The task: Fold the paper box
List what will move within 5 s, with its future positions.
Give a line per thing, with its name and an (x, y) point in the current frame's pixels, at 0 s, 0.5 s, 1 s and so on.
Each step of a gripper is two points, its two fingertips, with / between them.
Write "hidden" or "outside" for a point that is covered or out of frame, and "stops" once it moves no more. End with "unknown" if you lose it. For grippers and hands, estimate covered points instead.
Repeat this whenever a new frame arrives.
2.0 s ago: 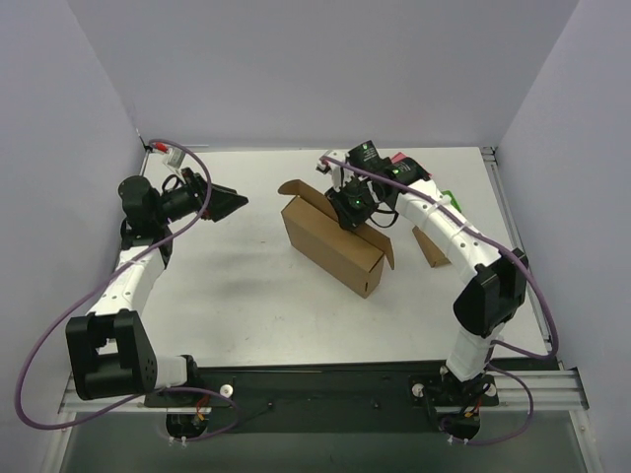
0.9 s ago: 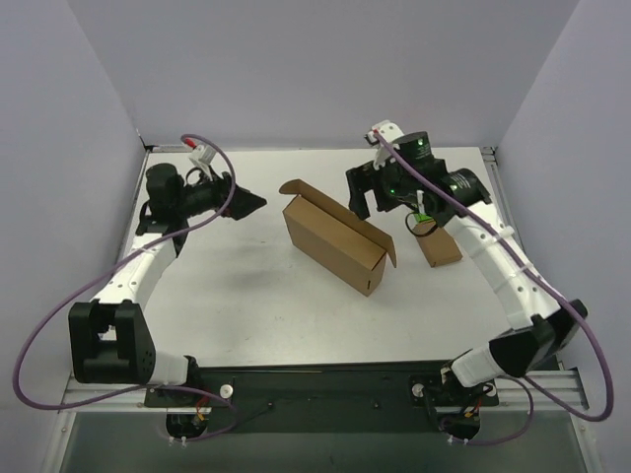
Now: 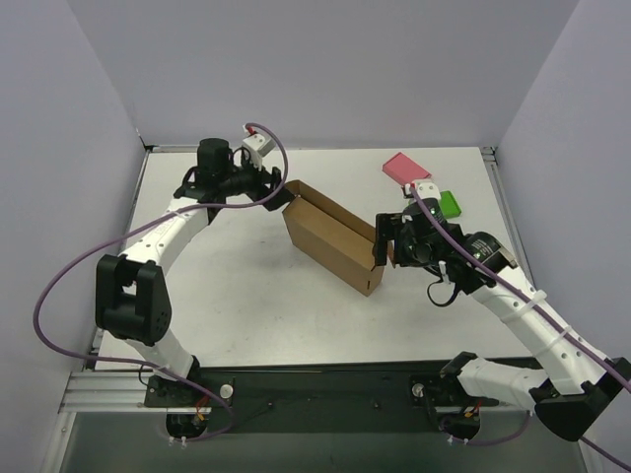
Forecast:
large brown cardboard box: (336, 237) (336, 237) (337, 236) (337, 234) (337, 238) (339, 244) (347, 242) (353, 238) stops
robot's left gripper: (275, 179)/(294, 195) (282, 179)/(295, 191) (295, 187)/(295, 187) (297, 187)/(297, 187) (291, 199)/(291, 199) (291, 207)/(291, 207) (289, 212)/(289, 212) (288, 214)/(288, 214) (289, 216)/(289, 216) (290, 215)/(290, 215) (292, 212)/(292, 212)
robot's right gripper: (375, 250)/(408, 248) (386, 251)/(399, 250) (389, 252)/(394, 251) (393, 247)/(397, 246) (398, 244)/(402, 243) (383, 251)/(409, 245) (351, 243)/(365, 238) (337, 241)/(345, 238) (340, 224)/(348, 221) (337, 229)/(344, 227) (336, 232)/(342, 230)

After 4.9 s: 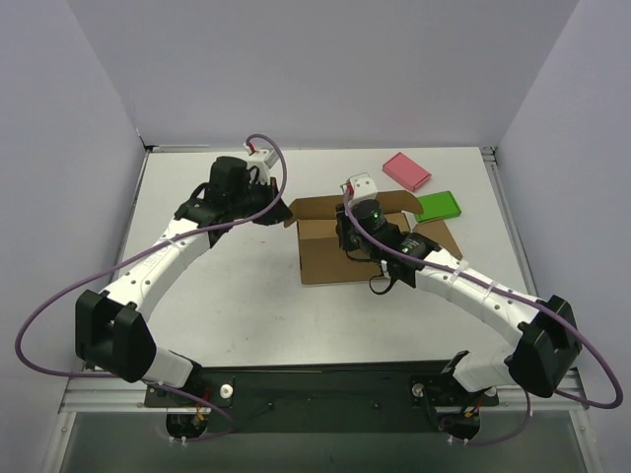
large brown cardboard box: (354, 237) (355, 236) (356, 235) (356, 235) (357, 236) (357, 236) (359, 237) (361, 238) (364, 241) stops
robot's left gripper: (291, 213)/(291, 213) (294, 208)/(294, 208) (299, 210)/(299, 210) (300, 209)/(300, 209) (302, 213)/(302, 213) (304, 213)/(304, 213) (304, 216)/(304, 216) (309, 215)/(309, 215) stops
robot's right gripper: (337, 230)/(344, 228) (336, 232)/(342, 231) (336, 234)/(342, 233) (338, 233)/(343, 232) (339, 233)/(345, 232) (340, 232)/(345, 231) (340, 232)/(345, 231) (340, 239)/(361, 233) (385, 236)/(426, 229) (424, 237)/(462, 236) (429, 238)/(454, 236)

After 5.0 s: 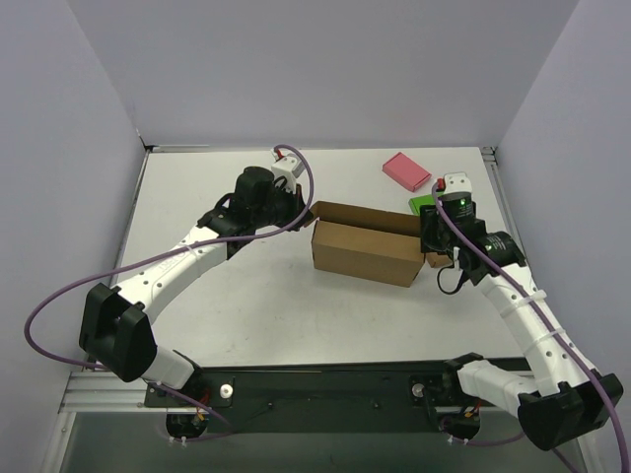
robot's right gripper: (429, 238)/(454, 236) (429, 238)/(435, 238) (425, 237)/(430, 238) (425, 237)/(429, 237) (425, 235)/(429, 235) (425, 238)/(430, 238) (425, 240)/(429, 240) (424, 245)/(429, 246) (417, 254)/(446, 259) (426, 240)/(454, 242) (433, 243)/(437, 243)

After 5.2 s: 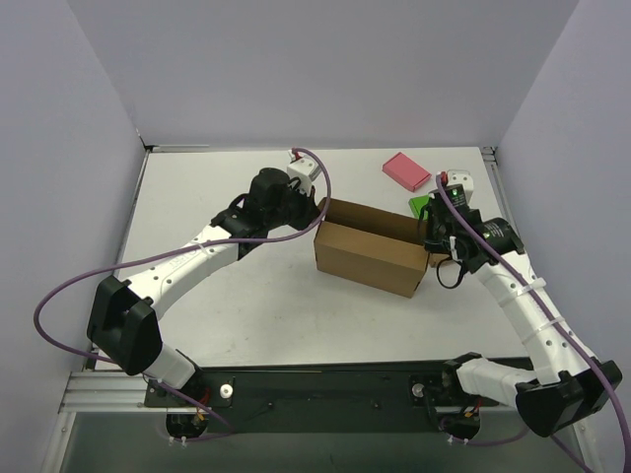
large brown cardboard box: (372, 247) (369, 247) (368, 247) (364, 249) (362, 251) (361, 253) (360, 255) (358, 257) (354, 260) (352, 269) (357, 273)
robot's left gripper: (319, 213)/(319, 213) (318, 212)/(318, 212) (318, 212)/(318, 212) (317, 212)/(317, 212) (317, 212)/(317, 212) (316, 213)/(316, 213) (316, 214)/(316, 214) (313, 219)/(313, 219) (311, 223)/(311, 223) stops
robot's right gripper: (431, 241)/(435, 241) (426, 242)/(431, 242) (425, 243)/(429, 244) (421, 251)/(425, 252) (419, 256)/(423, 257) (418, 264)/(422, 265) (416, 270)/(421, 271) (417, 271)/(421, 272) (413, 273)/(423, 274) (383, 289)/(427, 280) (385, 272)/(423, 254)

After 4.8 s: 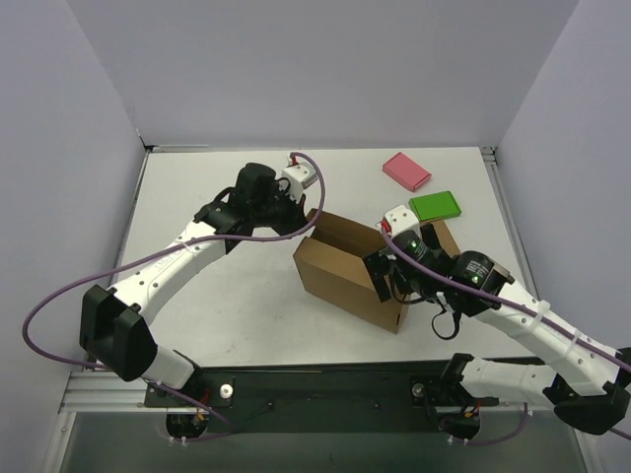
large brown cardboard box: (355, 271) (362, 278) (368, 284) (357, 285) (350, 286) (348, 288) (347, 291) (346, 290) (347, 288) (350, 275) (353, 261)
robot's left gripper: (308, 225)/(308, 225) (308, 228)/(308, 228) (307, 241)/(307, 241) (287, 252)/(287, 252) (288, 255)/(288, 255) (286, 261)/(286, 261) (286, 263)/(286, 263) (286, 262)/(286, 262) (286, 262)/(286, 262) (289, 238)/(289, 238) (287, 232)/(287, 232)
robot's right gripper: (379, 281)/(420, 260) (390, 272)/(430, 255) (392, 267)/(424, 251) (331, 300)/(351, 287) (326, 281)/(344, 274) (323, 279)/(342, 272) (314, 293)/(339, 279) (308, 280)/(322, 272) (312, 279)/(328, 272) (370, 223)/(404, 221) (391, 234)/(426, 231)

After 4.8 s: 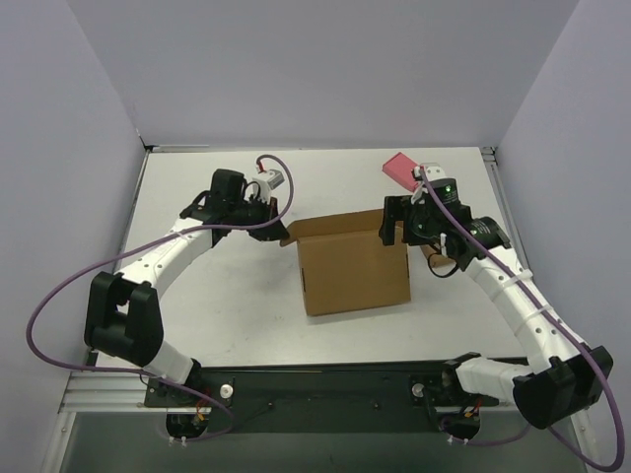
large brown cardboard box: (353, 263) (354, 259) (361, 257) (361, 256) (362, 256) (366, 256) (367, 257) (364, 259) stops
robot's left gripper: (288, 234)/(288, 234) (289, 228)/(289, 228) (297, 231)/(297, 231) (299, 231)/(299, 231) (299, 230)/(299, 230) (303, 232)/(303, 232) stops
robot's right gripper: (381, 233)/(416, 230) (396, 235)/(428, 231) (412, 234)/(445, 229) (413, 245)/(440, 240) (418, 241)/(441, 237) (426, 240)/(430, 239) (424, 241)/(428, 241) (421, 248)/(425, 247) (421, 258)/(425, 257) (418, 264)/(422, 264) (419, 263)/(423, 263)

